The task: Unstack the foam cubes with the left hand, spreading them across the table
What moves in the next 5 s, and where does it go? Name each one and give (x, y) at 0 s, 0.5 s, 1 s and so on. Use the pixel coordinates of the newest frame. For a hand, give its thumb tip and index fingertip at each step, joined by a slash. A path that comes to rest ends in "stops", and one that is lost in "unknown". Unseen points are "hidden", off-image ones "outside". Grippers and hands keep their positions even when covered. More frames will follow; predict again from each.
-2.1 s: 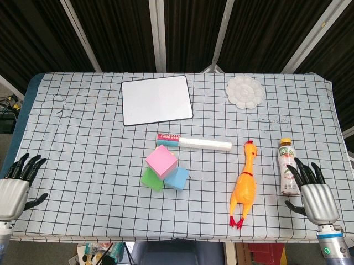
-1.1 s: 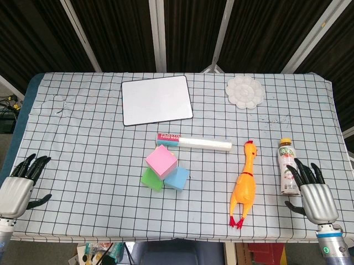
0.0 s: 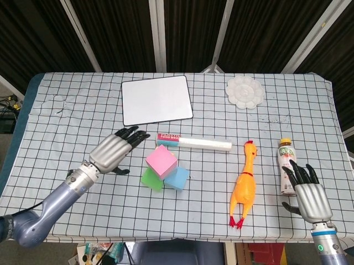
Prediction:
pink foam cube: (161, 162) (161, 162) (164, 162) (148, 145) (91, 131) (100, 128) (88, 122) (82, 119) stops
left hand: (129, 172)/(150, 135) (157, 176)/(180, 141) (164, 177)/(179, 151) (145, 160)/(163, 134) (93, 143)/(106, 120) (104, 139)/(113, 114) (107, 142)/(116, 114) (122, 157)/(134, 124) (124, 178)/(142, 143) (126, 184)/(145, 149) (147, 183)/(165, 149)

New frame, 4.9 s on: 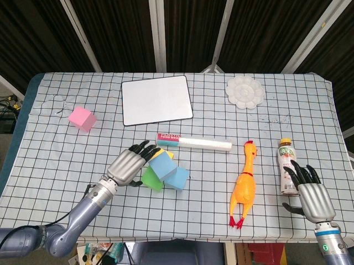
blue foam cube: (163, 166) (165, 167) (166, 168) (163, 157) (124, 150) (115, 150) stops
green foam cube: (154, 178) (154, 178) (154, 178) (154, 178) (154, 178) (154, 178) (154, 178) (154, 178) (154, 178) (161, 181) (161, 182)
yellow foam cube: (161, 160) hidden (161, 160) hidden (161, 160) (161, 160) (161, 160) (161, 160) (161, 160) (176, 159) (181, 159)
blue foam cube: (176, 178) (178, 177) (178, 177) (178, 177) (178, 177) (178, 177) (178, 177) (178, 177) (178, 177) (189, 178) (190, 177)
left hand: (142, 183)/(160, 149) (164, 182)/(184, 149) (165, 183)/(183, 155) (164, 171)/(179, 145) (125, 163)/(139, 138) (115, 162)/(130, 136) (121, 165)/(138, 134) (127, 177)/(146, 145) (127, 194)/(148, 163) (147, 195)/(166, 166) (153, 194)/(173, 167)

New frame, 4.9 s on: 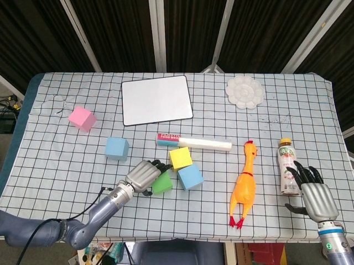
green foam cube: (161, 182) (163, 185) (158, 184) (154, 175) (151, 148) (155, 123) (156, 105) (155, 98) stops
left hand: (152, 193)/(172, 166) (155, 197)/(175, 171) (149, 192)/(167, 169) (146, 184)/(164, 161) (143, 156)/(160, 134) (145, 134)/(162, 111) (148, 128)/(164, 102) (152, 151)/(168, 118) (168, 171)/(187, 141) (178, 180)/(200, 153) (178, 181)/(200, 155)

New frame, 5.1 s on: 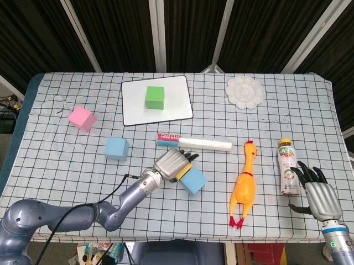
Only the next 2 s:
yellow foam cube: (179, 167) (163, 166) (142, 176) stops
left hand: (176, 181)/(199, 155) (160, 178)/(182, 153) (138, 187)/(161, 160) (138, 192)/(164, 162) (77, 188)/(91, 153)

